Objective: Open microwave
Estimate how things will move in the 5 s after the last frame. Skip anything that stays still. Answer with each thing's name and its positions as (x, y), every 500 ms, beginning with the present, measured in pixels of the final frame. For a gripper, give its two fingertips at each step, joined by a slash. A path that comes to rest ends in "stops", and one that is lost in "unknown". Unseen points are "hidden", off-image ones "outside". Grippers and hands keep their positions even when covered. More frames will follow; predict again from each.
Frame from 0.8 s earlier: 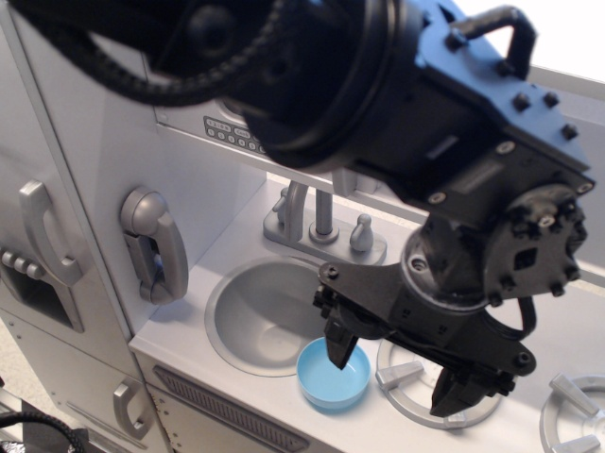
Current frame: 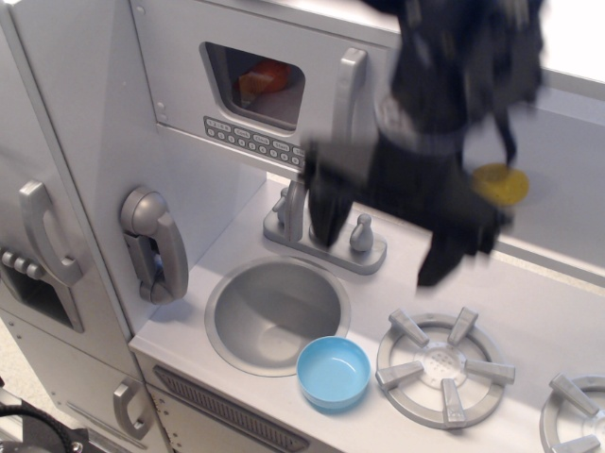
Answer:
white microwave door: (263, 92) (263, 92) (263, 92) (263, 92) (263, 92) (257, 101) (250, 110) (248, 112) (246, 114) (239, 119) (230, 126)
black robot gripper: (324, 244)/(426, 284) (319, 183)/(413, 215) (313, 123)/(399, 146) (301, 90)/(381, 109) (308, 86)/(370, 101) (307, 107)/(344, 118) (310, 130)/(349, 144) (365, 149)/(428, 169) (420, 167)/(506, 195) (402, 165)/(493, 194) (334, 149)/(417, 175)

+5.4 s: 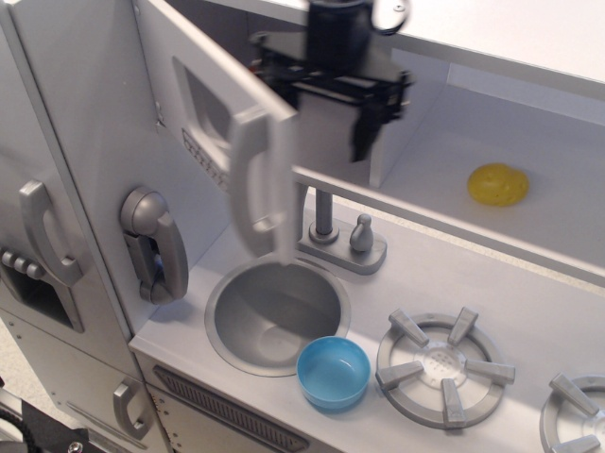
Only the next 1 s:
white microwave door: (222, 132) (158, 157) (138, 162)
black robot gripper: (280, 137)/(356, 160) (189, 145)/(265, 173) (167, 123)/(245, 145)

